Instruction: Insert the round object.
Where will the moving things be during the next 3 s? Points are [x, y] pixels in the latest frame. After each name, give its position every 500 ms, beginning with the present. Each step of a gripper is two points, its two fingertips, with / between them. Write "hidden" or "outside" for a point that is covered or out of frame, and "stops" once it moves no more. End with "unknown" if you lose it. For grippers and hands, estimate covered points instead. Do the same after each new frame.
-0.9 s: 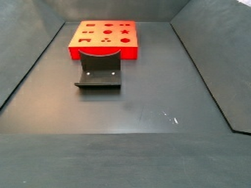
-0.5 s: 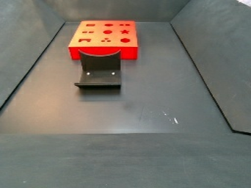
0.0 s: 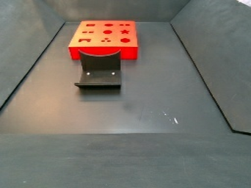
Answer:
green cylindrical peg: hidden [114, 1] [106, 5] [104, 8] [107, 14] [106, 19] [106, 26]
robot gripper: outside outside outside outside [101, 10]/[113, 10] [100, 16]/[111, 16] [100, 25]/[112, 24]

